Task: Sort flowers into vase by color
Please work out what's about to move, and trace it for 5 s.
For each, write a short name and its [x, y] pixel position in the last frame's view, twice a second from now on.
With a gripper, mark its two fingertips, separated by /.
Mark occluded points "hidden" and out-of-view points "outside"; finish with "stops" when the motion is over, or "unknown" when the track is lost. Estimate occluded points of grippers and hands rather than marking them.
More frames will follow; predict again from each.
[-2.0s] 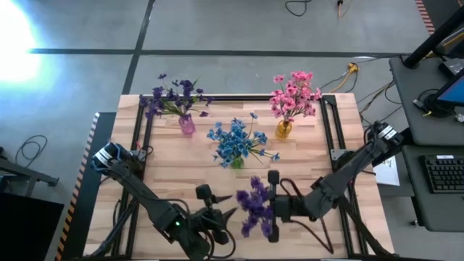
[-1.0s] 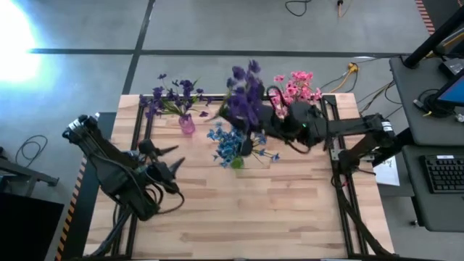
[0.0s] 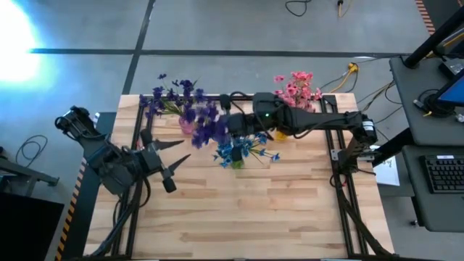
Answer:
purple flower bunch: [207, 125] [208, 123] [207, 120] [207, 114] [199, 96] [175, 88] [170, 90] [167, 93] [167, 91] [171, 86] [173, 89]
robot's left gripper: [185, 142]/[190, 154] [194, 126]/[199, 139] [203, 122]/[206, 131] [205, 125]/[205, 125] [191, 116]/[191, 116] [180, 107]/[180, 107] [180, 107]/[180, 107] [180, 107]/[180, 107] [179, 103]/[179, 103] [179, 99]/[179, 99] [182, 100]/[182, 100]
robot's right gripper: [201, 134]/[201, 133] [200, 133]/[200, 132] [200, 128]/[199, 127] [200, 130]/[200, 123] [210, 115]/[212, 100] [211, 119]/[212, 103] stops

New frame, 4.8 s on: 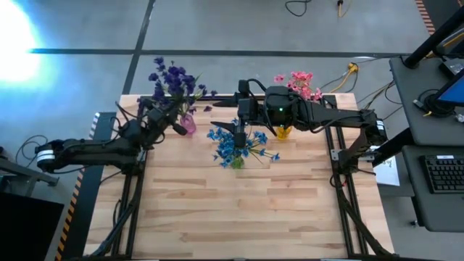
purple flower bunch: [173, 87] [172, 92] [168, 98] [159, 103] [157, 105] [162, 103] [166, 103] stops
robot's left gripper: [181, 99]/[181, 99] [180, 100]/[180, 100] [184, 111]/[184, 111] [180, 113]/[180, 113] [180, 115]/[180, 115] [185, 114]/[185, 114] [188, 115]/[188, 115] stops
robot's right gripper: [212, 122]/[213, 106] [212, 122]/[214, 107] [214, 117]/[216, 103] [202, 117]/[205, 101] [189, 120]/[191, 100] [180, 122]/[182, 103] [178, 123]/[177, 106] [177, 119]/[177, 110] [177, 116]/[177, 114] stops

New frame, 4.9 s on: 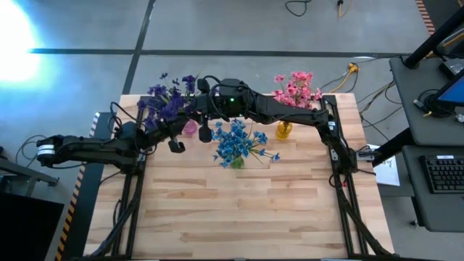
purple flower bunch: [165, 107] [171, 100] [177, 93] [180, 90] [180, 90] [181, 89] [183, 91] stops
robot's left gripper: [190, 115]/[190, 115] [189, 114]/[191, 116] [191, 112]/[196, 124] [197, 128]/[199, 140] [196, 139]/[197, 150] [196, 149]/[197, 159] [189, 143]/[192, 152] [184, 136]/[188, 145] [174, 129]/[180, 135] [168, 127]/[180, 135] [175, 129]/[186, 138]
robot's right gripper: [177, 115]/[177, 115] [178, 114]/[178, 114] [186, 100]/[186, 99] stops

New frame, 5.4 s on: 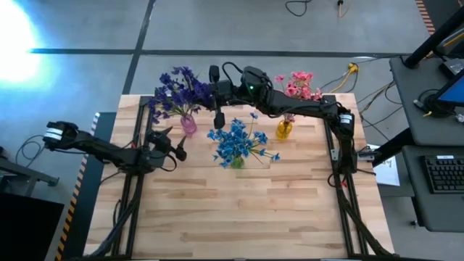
robot's left gripper: [173, 127]/[186, 135] [177, 126]/[189, 134] [180, 121]/[193, 128] [182, 117]/[195, 125] stops

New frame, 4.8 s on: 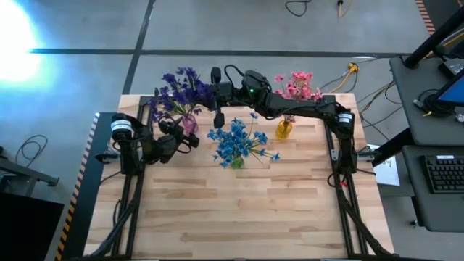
purple flower bunch: [186, 93] [185, 97] [183, 96] [183, 94] [182, 92] [181, 91] [181, 94] [181, 94] [180, 94] stops

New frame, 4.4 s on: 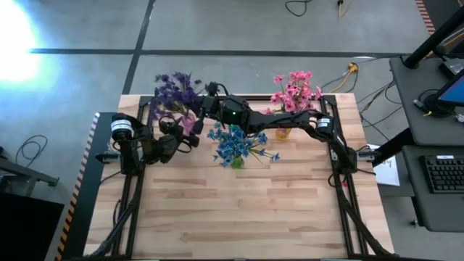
dark purple flowers with green leaves: [181, 101] [184, 99] [187, 97] stops

